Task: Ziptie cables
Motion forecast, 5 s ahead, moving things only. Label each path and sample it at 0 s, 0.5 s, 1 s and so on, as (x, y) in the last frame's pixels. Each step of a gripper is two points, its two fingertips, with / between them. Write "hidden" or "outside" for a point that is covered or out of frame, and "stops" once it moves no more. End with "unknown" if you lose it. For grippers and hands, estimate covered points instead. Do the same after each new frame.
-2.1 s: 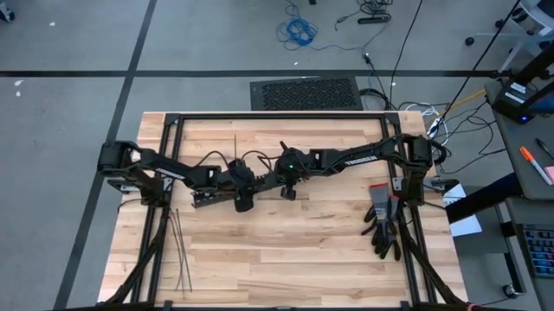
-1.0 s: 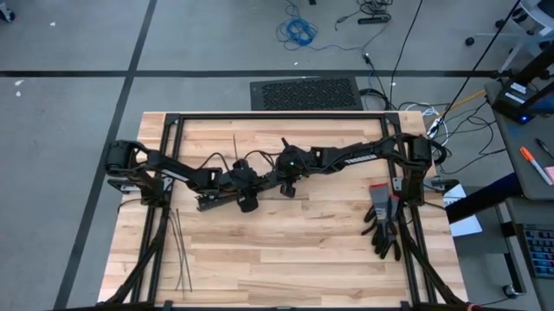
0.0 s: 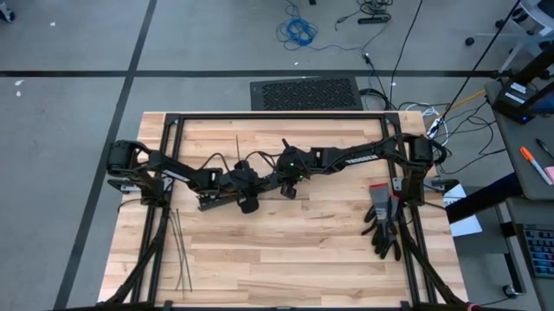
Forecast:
robot's left gripper: (262, 181)/(265, 189) (263, 179)/(266, 189) (263, 178)/(266, 189) (263, 178)/(266, 189) (264, 177)/(267, 187) (265, 178)/(268, 190) (259, 166)/(264, 179) (265, 169)/(268, 182) (268, 170)/(271, 183) (269, 175)/(271, 188) (265, 170)/(269, 183)

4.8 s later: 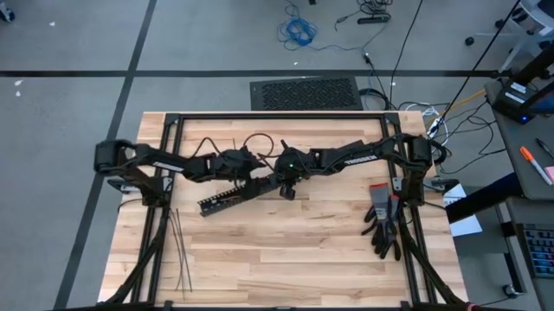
robot's left gripper: (267, 168)/(270, 180) (261, 168)/(267, 180) (265, 174)/(270, 186) (266, 176)/(271, 188) (267, 177)/(271, 186) (267, 177)/(271, 186) (264, 177)/(268, 189) (262, 177)/(267, 189) (254, 176)/(259, 188) (247, 181)/(252, 194) (250, 177)/(256, 189)
robot's right gripper: (279, 180)/(279, 180) (279, 179)/(279, 179) (279, 179)/(279, 179) (279, 179)/(279, 179) (278, 179)/(278, 179) (275, 181)/(275, 181) (273, 182)/(273, 182) (266, 185)/(266, 185) stops

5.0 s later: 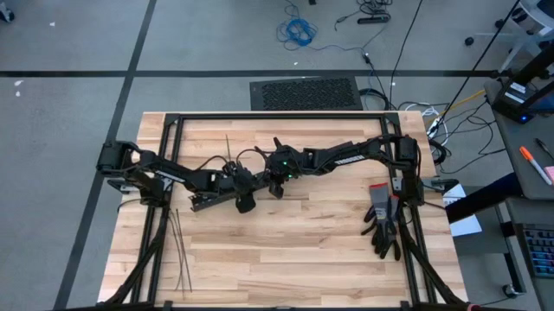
black slotted cable duct: (271, 177) (273, 175) (273, 175) (273, 176) (273, 176) (273, 176) (273, 177) (274, 178) (278, 179) (284, 181) (283, 181)
black zip tie: (231, 168) (234, 165) (234, 165) (234, 165) (235, 165) (234, 165) (234, 165) (235, 166) (238, 166) (243, 165) (243, 164)
robot's left gripper: (250, 177)/(256, 189) (253, 175)/(257, 186) (254, 175)/(258, 185) (255, 176)/(258, 187) (255, 174)/(261, 188) (256, 176)/(260, 185) (258, 177)/(261, 187) (258, 179)/(262, 190) (260, 180)/(263, 192) (263, 179)/(264, 191) (266, 177)/(268, 194)
robot's right gripper: (267, 182)/(267, 182) (267, 182)/(267, 182) (266, 183)/(266, 183) (266, 183)/(266, 183) (266, 184)/(266, 184) (266, 184)/(266, 184) (264, 183)/(264, 183) (260, 182)/(260, 182) (257, 180)/(257, 180) (278, 175)/(278, 175) (279, 177)/(279, 174)

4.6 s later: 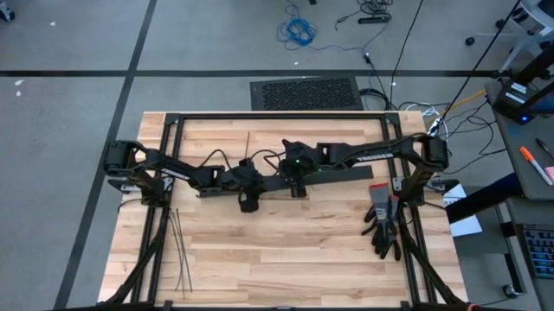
black slotted cable duct: (285, 181) (283, 181) (281, 180) (279, 180) (280, 179) (278, 178) (276, 178) (274, 177) (270, 176) stops
black zip tie: (244, 165) (243, 164) (242, 162) (241, 161) (241, 160) (240, 160) (237, 161) (234, 162) stops
robot's left gripper: (265, 178)/(266, 191) (266, 177)/(267, 194) (253, 173)/(256, 189) (248, 171)/(251, 187) (249, 172)/(252, 185) (251, 173)/(253, 186) (252, 175)/(254, 189) (249, 175)/(251, 187) (249, 174)/(251, 185) (248, 175)/(251, 187) (242, 163)/(246, 179)
robot's right gripper: (279, 176)/(279, 176) (279, 177)/(278, 172) (271, 187)/(270, 180) (266, 185)/(266, 180) (267, 175)/(267, 175) (265, 178)/(265, 178) (262, 178)/(262, 178) (263, 178)/(263, 178) (258, 180)/(258, 180) stops

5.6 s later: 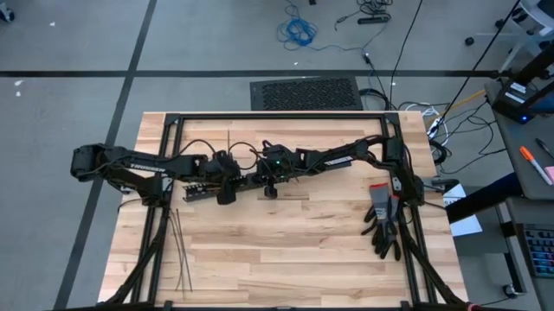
robot's left gripper: (236, 171)/(239, 186) (239, 167)/(243, 182) (239, 175)/(242, 188) (241, 176)/(244, 190) (244, 180)/(247, 193) stops
robot's right gripper: (255, 183)/(255, 183) (256, 183)/(256, 183) (256, 183)/(256, 183) (256, 183)/(256, 183) (256, 183)/(256, 183) (256, 184)/(256, 184) (254, 183)/(254, 183) (247, 184)/(247, 184) (246, 183)/(246, 183) (245, 180)/(245, 178) (243, 180)/(244, 173)

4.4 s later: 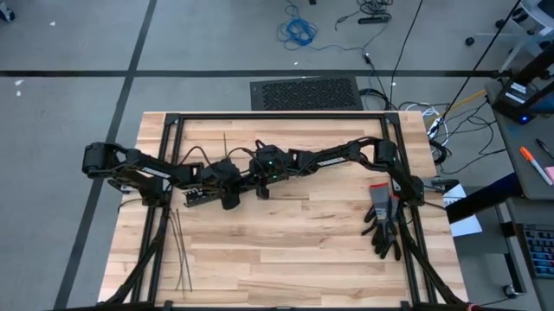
black slotted cable duct: (267, 177) (267, 178) (267, 179) (267, 180) (267, 179) (270, 185) (279, 194) (281, 200) (281, 199) stops
black zip tie: (227, 166) (228, 166) (229, 166) (229, 166) (229, 165) (232, 168) (242, 171) stops
robot's left gripper: (244, 180)/(247, 191) (244, 180)/(247, 191) (245, 182)/(247, 193) (245, 181)/(247, 193) (245, 180)/(247, 191) (247, 183)/(248, 195) (253, 192)/(253, 204) (257, 196)/(255, 209) stops
robot's right gripper: (245, 181)/(246, 180) (243, 180)/(244, 174) (250, 178)/(251, 170) (255, 179)/(255, 178) (256, 162)/(256, 162) (281, 174)/(281, 174) (266, 193)/(266, 193) (267, 195)/(267, 195) (268, 198)/(268, 198) (268, 198)/(268, 198) (264, 197)/(264, 197)

